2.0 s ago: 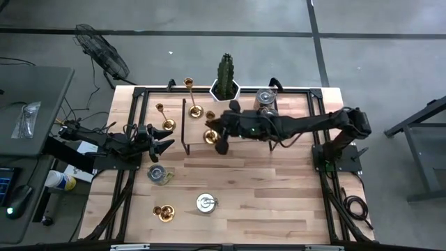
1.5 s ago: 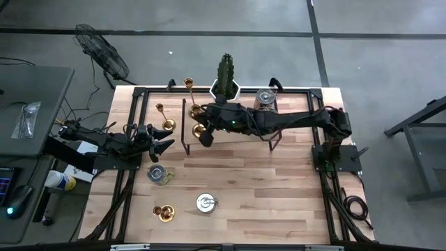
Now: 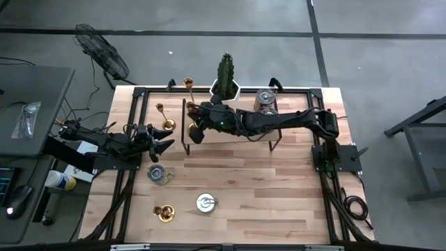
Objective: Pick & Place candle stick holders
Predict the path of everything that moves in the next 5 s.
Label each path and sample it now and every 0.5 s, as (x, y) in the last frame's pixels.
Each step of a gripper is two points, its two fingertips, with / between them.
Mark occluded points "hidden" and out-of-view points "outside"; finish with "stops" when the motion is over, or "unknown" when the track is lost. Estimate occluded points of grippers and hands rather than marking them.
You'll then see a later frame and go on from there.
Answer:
robot's right gripper: (189, 114)/(189, 113) (188, 114)/(188, 113) (186, 115)/(187, 115) (184, 119)/(184, 119) (187, 114)/(187, 114) (187, 116)/(188, 114) (187, 116)/(188, 114) (186, 120)/(191, 110) (195, 127)/(204, 112) (209, 157)/(216, 138) (230, 206)/(229, 184)

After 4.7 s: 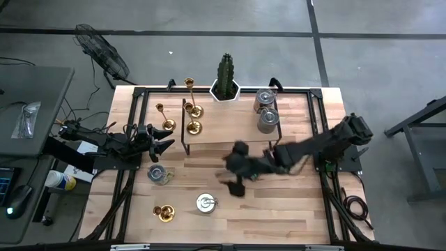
robot's right gripper: (219, 181)/(222, 160) (234, 213)/(232, 191) (222, 214)/(219, 192) (207, 209)/(204, 188) (210, 210)/(206, 190) (210, 214)/(205, 194) (207, 217)/(202, 197) (207, 218)/(202, 199) (207, 218)/(202, 200) (206, 218)/(203, 200) (206, 216)/(207, 198)

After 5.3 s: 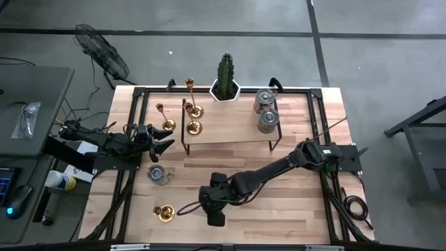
glass jar with silver lid: hidden hidden (236, 149) (238, 123) (239, 106) stops
robot's right gripper: (207, 212)/(209, 194) (213, 190)/(220, 173) (219, 149)/(231, 136) (223, 114)/(238, 107) (231, 103)/(247, 99) (233, 101)/(250, 99) (234, 101)/(251, 100) stops

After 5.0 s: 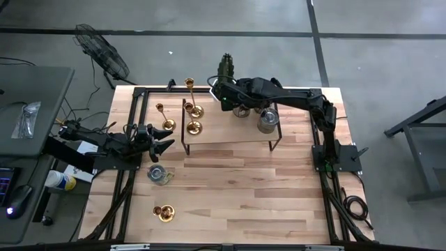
robot's left gripper: (172, 133)/(174, 140) (172, 133)/(174, 140) (172, 133)/(174, 140) (172, 133)/(174, 140) (172, 133)/(174, 140) (172, 132)/(174, 140) (173, 136)/(174, 143) (175, 154)/(171, 161) (170, 150)/(165, 159) (171, 168)/(165, 176) (162, 185)/(155, 192)
robot's right gripper: (234, 103)/(253, 102) (236, 100)/(254, 99) (238, 97)/(257, 95) (237, 107)/(255, 99) (239, 123)/(256, 109) (252, 129)/(260, 123) (267, 138)/(267, 138) (270, 151)/(271, 151) (275, 155)/(275, 155) (282, 151)/(282, 151) (274, 157)/(274, 157)

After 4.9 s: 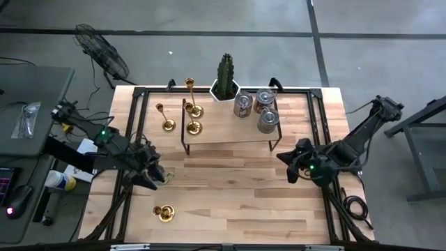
brass candlestick holder: (164, 213) (164, 213) (164, 213) (164, 213) (167, 213) (168, 212) (170, 211) (171, 209) (171, 208) (171, 208) (179, 203)
robot's left gripper: (164, 182)/(157, 189) (151, 204)/(147, 212) (147, 211)/(144, 221) (155, 207)/(152, 218) (165, 203)/(163, 215) (167, 204)/(165, 215) (167, 209)/(166, 212) (169, 204)/(168, 210) (172, 202)/(171, 211) (171, 206)/(171, 207) (176, 202)/(176, 202)

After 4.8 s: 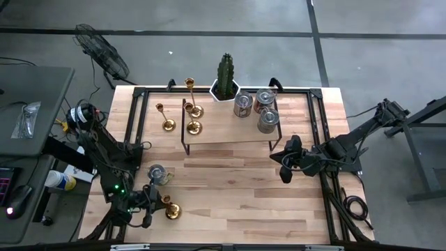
brass candlestick holder: (171, 208) (192, 195) (210, 181) (217, 173) (218, 169) (218, 169) (218, 168) (218, 168) (218, 164) (216, 145) (213, 120)
robot's left gripper: (172, 206)/(172, 206) (191, 197)/(191, 197) (212, 177)/(212, 177) (219, 166)/(219, 166) (219, 165)/(219, 165) (220, 165)/(220, 165) (220, 165)/(220, 165) (219, 162)/(220, 166) (212, 165)/(212, 170) (194, 174)/(193, 180) (183, 171)/(184, 177)
robot's right gripper: (269, 157)/(269, 156) (262, 161)/(262, 161) (246, 176)/(247, 170) (222, 172)/(223, 161) (216, 172)/(217, 162) (216, 171)/(216, 165) (216, 169)/(216, 168) (215, 168)/(215, 168) (216, 164)/(216, 164) (214, 144)/(214, 144) (212, 115)/(212, 115)

